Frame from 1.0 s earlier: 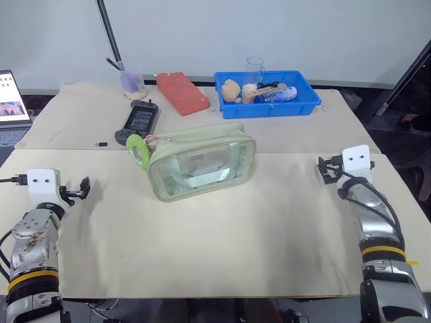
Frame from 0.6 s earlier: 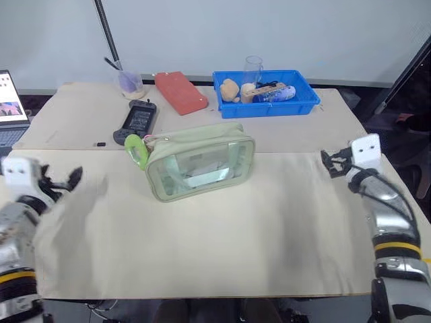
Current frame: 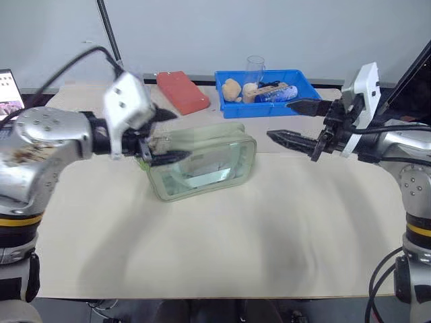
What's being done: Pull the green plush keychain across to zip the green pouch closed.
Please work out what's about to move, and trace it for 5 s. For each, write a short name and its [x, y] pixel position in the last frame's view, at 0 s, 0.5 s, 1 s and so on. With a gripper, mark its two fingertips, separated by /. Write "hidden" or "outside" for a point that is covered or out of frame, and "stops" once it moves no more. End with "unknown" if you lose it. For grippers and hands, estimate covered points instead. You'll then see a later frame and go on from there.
green pouch with clear window: [201, 161] [205, 161] [193, 162] [197, 165] [195, 165] stops
green plush keychain: [138, 151] hidden hidden [143, 133] hidden [139, 135] [141, 134] [141, 134] [157, 134] [174, 133] [181, 133]
left gripper: [191, 153]/[178, 116] [191, 155]/[189, 149] [174, 151]/[173, 145] [187, 162]/[190, 144] [207, 169]/[208, 124] [154, 137]/[134, 112] [140, 143]/[121, 140] [142, 144]/[137, 140] [162, 143]/[154, 132] [182, 141]/[170, 124] [179, 146]/[165, 125]
right gripper: [267, 133]/[286, 105] [255, 148]/[271, 116] [256, 153]/[271, 121] [251, 170]/[261, 140] [242, 168]/[248, 152] [241, 164]/[245, 158] stops

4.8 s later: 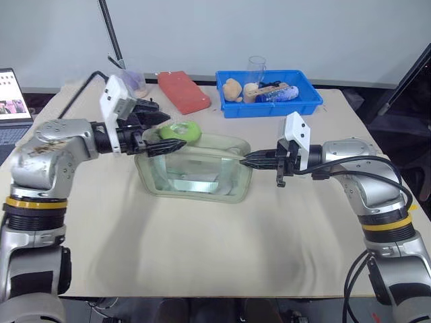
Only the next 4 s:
green plush keychain: [181, 133] [181, 133] [181, 134] [181, 135] [181, 137] [187, 130] [233, 119] [263, 155] [256, 177]
left gripper: [187, 142]/[171, 117] [167, 152]/[155, 136] [158, 157]/[148, 148] [158, 159]/[148, 152] [158, 160]/[148, 153] [159, 160]/[149, 153] [157, 158]/[147, 152] [156, 157]/[146, 150] [154, 159]/[143, 145]
right gripper: [239, 162]/[243, 157] [239, 162]/[243, 157] [237, 144]/[245, 126] [212, 111]/[224, 85] [196, 125]/[205, 110] [193, 127]/[200, 120] [240, 118]/[245, 114] [266, 155]/[270, 152] [272, 163]/[283, 154]

